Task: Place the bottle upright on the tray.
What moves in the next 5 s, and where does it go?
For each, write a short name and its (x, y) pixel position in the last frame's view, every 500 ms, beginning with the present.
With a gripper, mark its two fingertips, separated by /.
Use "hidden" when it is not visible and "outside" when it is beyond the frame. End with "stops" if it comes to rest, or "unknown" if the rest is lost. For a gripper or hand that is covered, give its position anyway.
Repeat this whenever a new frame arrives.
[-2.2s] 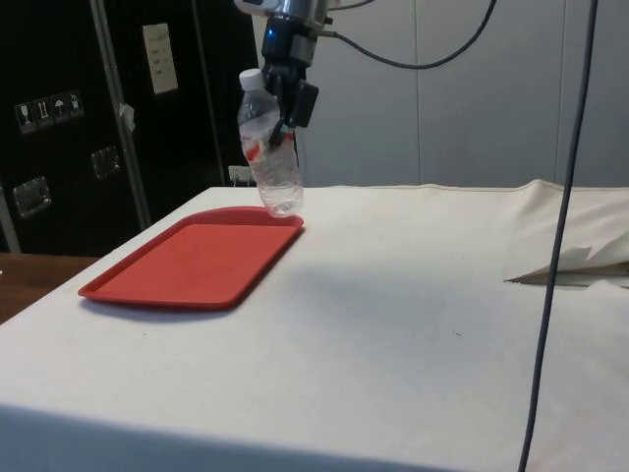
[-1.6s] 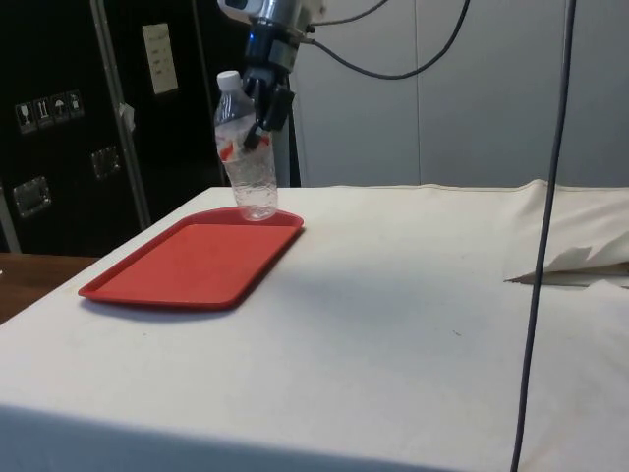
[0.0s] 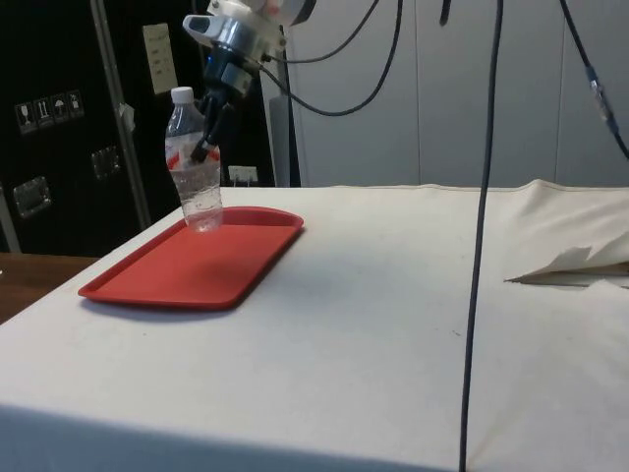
clear plastic water bottle: (194, 163) (190, 169) (191, 179) (189, 184) (188, 189) (186, 193) (183, 194) (180, 195) (180, 195) stops
black robot gripper: (196, 160)/(184, 150) (192, 166)/(180, 156) (193, 177)/(181, 166) (191, 182)/(180, 171) (190, 187)/(179, 176) (188, 191)/(177, 180) (185, 191)/(174, 180) (182, 192)/(172, 181) (182, 193)/(171, 182) stops

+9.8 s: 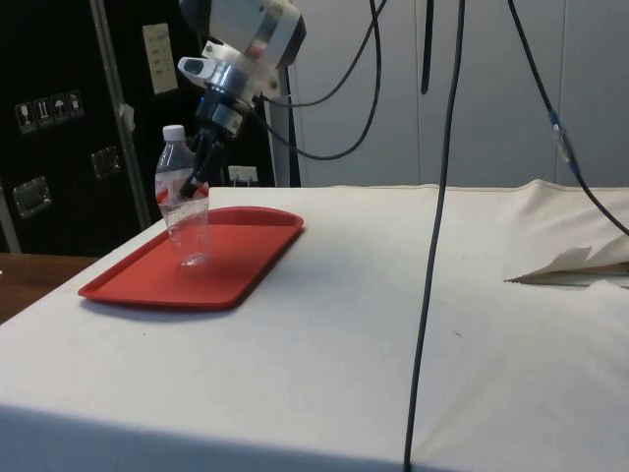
clear plastic water bottle: (184, 198) (184, 198) (179, 201) (174, 206) stops
black robot gripper: (185, 196)/(174, 185) (185, 196)/(174, 185) (189, 196)/(171, 184) (195, 196)/(168, 182) (197, 195)/(171, 182) (202, 195)/(177, 181) (210, 193)/(186, 179) (217, 190)/(193, 177) (220, 186)/(194, 175) (222, 183)/(196, 172) (225, 183)/(197, 172)

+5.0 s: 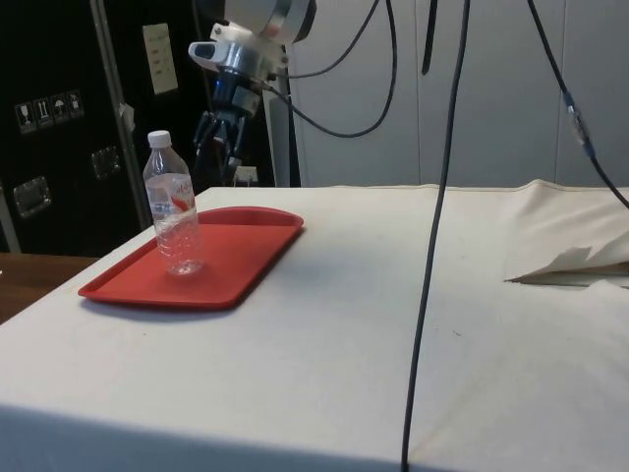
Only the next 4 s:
black robot gripper: (225, 183)/(197, 172) (224, 185)/(194, 174) (227, 177)/(195, 169) (231, 168)/(197, 162) (234, 153)/(198, 148) (235, 139)/(198, 134) (232, 124)/(194, 120) (229, 109)/(191, 106) (227, 97)/(188, 95)

